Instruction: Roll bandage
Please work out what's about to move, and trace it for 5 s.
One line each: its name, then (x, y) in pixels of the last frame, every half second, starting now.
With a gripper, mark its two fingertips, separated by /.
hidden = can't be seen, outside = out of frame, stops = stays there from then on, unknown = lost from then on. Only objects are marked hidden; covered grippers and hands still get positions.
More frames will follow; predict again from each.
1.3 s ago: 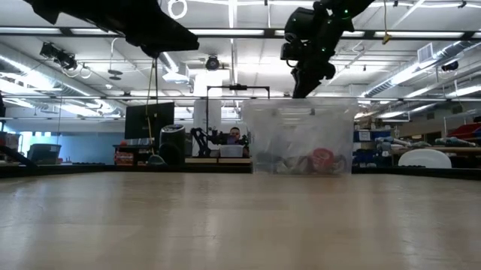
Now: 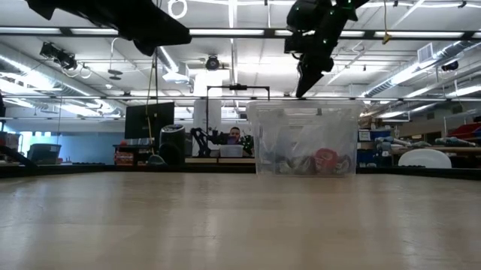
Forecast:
robot's left gripper: (191, 41)/(189, 35) (182, 40)/(180, 35) (182, 39)/(180, 34) (167, 4)/(166, 3) (146, 42)/(146, 42) (121, 53)/(121, 53) (129, 83)/(129, 83) (132, 83)/(132, 82) stops
robot's right gripper: (298, 97)/(297, 96) (296, 89)/(295, 89) (301, 113)/(301, 113) (291, 61)/(291, 61) (306, 69)/(306, 69) (354, 75)/(354, 75) (371, 78)/(371, 78) stops

